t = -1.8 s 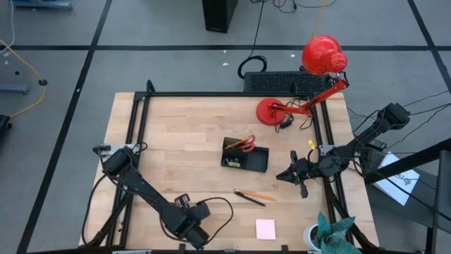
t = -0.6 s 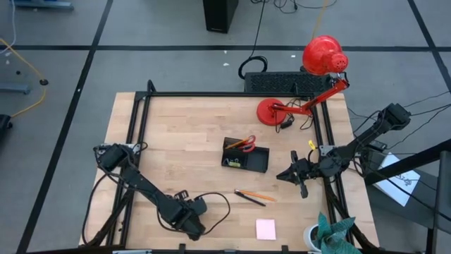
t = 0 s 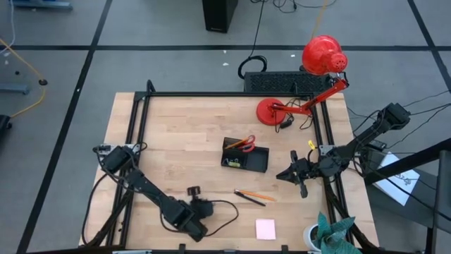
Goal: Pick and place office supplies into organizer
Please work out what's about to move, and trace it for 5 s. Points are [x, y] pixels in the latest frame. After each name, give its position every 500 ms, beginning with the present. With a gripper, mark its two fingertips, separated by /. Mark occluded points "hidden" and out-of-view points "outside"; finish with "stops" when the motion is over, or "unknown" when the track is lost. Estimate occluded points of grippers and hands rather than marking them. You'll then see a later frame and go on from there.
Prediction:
robot's left gripper: [208, 204]/[208, 206] [233, 169]/[234, 170] [243, 152]/[243, 153] [242, 145]/[242, 146] [243, 143]/[243, 144] [243, 138]/[242, 143] [245, 155]/[244, 161] [259, 190]/[259, 190] [273, 197]/[273, 197] [258, 199]/[258, 199] [246, 198]/[245, 199]
robot's right gripper: [276, 178]/[276, 177] [276, 175]/[276, 174] [276, 176]/[276, 175] [276, 174]/[275, 173] [275, 174]/[275, 173] [275, 174]/[275, 173] [275, 174]/[275, 173] [275, 173]/[275, 172] [275, 173]/[275, 172] [278, 185]/[277, 184] [280, 200]/[279, 195]

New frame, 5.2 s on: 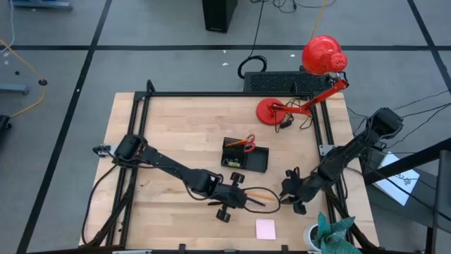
orange pencil: [256, 195] [252, 195] [243, 207] [233, 208] [225, 209] [222, 210] hidden [205, 202] hidden [211, 167] [213, 180]
black pen: [250, 199] [249, 199] [247, 211] stops
robot's left gripper: [244, 200]/[244, 201] [240, 203]/[239, 205] [236, 206]/[235, 208] [224, 214]/[224, 216] [216, 214]/[215, 217] [214, 209]/[212, 217] [209, 208]/[209, 209] [199, 189]/[199, 189] [199, 168]/[199, 168] [205, 156]/[204, 157] [209, 171]/[209, 171]
robot's right gripper: [281, 202]/[280, 197] [275, 203]/[275, 201] [260, 209]/[260, 208] [249, 208]/[249, 208] [246, 207]/[246, 207] [245, 207]/[245, 207] [245, 208]/[245, 208] [248, 212]/[248, 212] [248, 211]/[248, 211] [247, 208]/[247, 208] [237, 203]/[237, 202]

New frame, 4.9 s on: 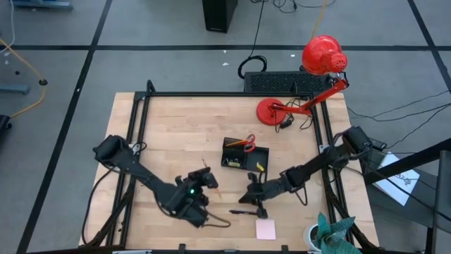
orange pencil: [212, 179] [216, 184] [220, 179] [224, 174] [226, 171] [227, 173] [223, 166] [221, 162] hidden hidden hidden
robot's left gripper: [209, 167]/[208, 167] [213, 178]/[212, 178] [217, 169]/[217, 169] [220, 166]/[219, 166] [223, 163]/[223, 163] [223, 165]/[222, 165] [219, 168]/[217, 169] [213, 182]/[215, 188] [218, 182]/[222, 191] [223, 179]/[229, 195] [228, 179]/[233, 195]
robot's right gripper: [239, 202]/[239, 201] [232, 196]/[230, 191] [230, 185]/[228, 180] [228, 178]/[226, 174] [225, 179]/[224, 174] [225, 177]/[225, 176] [223, 176]/[223, 176] [219, 166]/[219, 165] [222, 174]/[222, 173] [225, 175]/[225, 174] [228, 184]/[228, 184]

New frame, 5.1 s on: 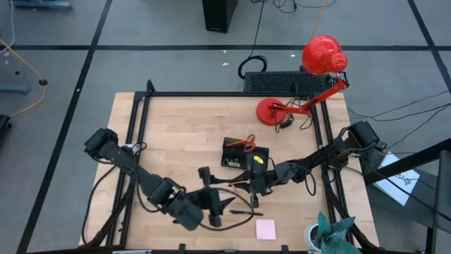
robot's left gripper: [232, 180]/[236, 196] [238, 186]/[239, 196] [238, 192]/[238, 193] [235, 191]/[235, 191] [231, 188]/[231, 188] [240, 156]/[240, 156] [245, 139]/[245, 139] [242, 141]/[242, 141] [243, 140]/[243, 141] [243, 138]/[243, 148] [242, 135]/[242, 145]
robot's right gripper: [228, 184]/[228, 183] [228, 182]/[228, 181] [228, 183]/[228, 182] [230, 181]/[230, 172] [249, 184]/[249, 184] [263, 190]/[263, 190] [264, 186]/[264, 186] stops

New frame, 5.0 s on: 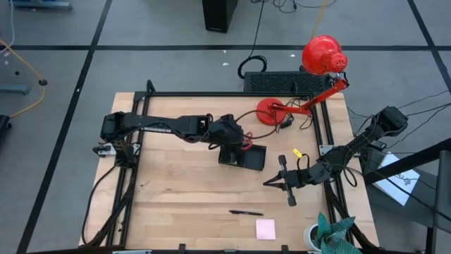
robot's left gripper: [242, 135]/[242, 145] [243, 137]/[243, 147] [244, 136]/[244, 143] [244, 141]/[244, 141] [246, 138]/[247, 138] [246, 137]/[246, 138] [246, 137]/[246, 141] [247, 132]/[247, 145] [232, 169]/[230, 179] [212, 190]/[212, 190] [208, 182]/[208, 184]
robot's right gripper: [263, 184]/[263, 184] [263, 184]/[263, 184] [263, 184]/[263, 184] [263, 184]/[263, 184] [263, 184]/[263, 184] [263, 184]/[263, 184] [263, 184]/[263, 184] [263, 184]/[263, 184] [263, 186]/[263, 186] [263, 188]/[263, 188] [256, 210]/[255, 206]

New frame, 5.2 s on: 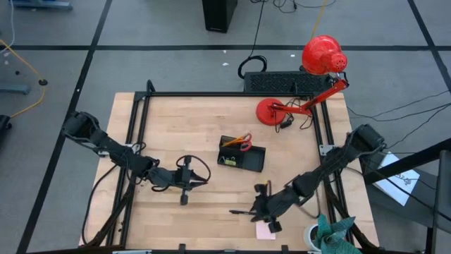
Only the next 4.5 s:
black pen: [246, 212] [246, 212] [246, 212] [244, 207] [235, 202] [226, 198] [222, 194] [217, 189] [214, 182] [214, 182]
robot's left gripper: [209, 181]/[208, 183] [208, 182]/[208, 184] [208, 182]/[208, 184] [209, 182]/[209, 184] [207, 194]/[206, 196] [202, 197]/[200, 202] [206, 188]/[201, 204] [210, 180]/[206, 196] [210, 179]/[206, 194] [211, 184]/[210, 185]
robot's right gripper: [253, 219]/[250, 212] [248, 217]/[246, 208] [248, 215]/[248, 207] [245, 209]/[245, 208] [236, 198]/[236, 197] [227, 199]/[227, 198] [222, 196]/[222, 195] [217, 189]/[217, 188] [214, 180]/[214, 179] [214, 180]/[214, 179]

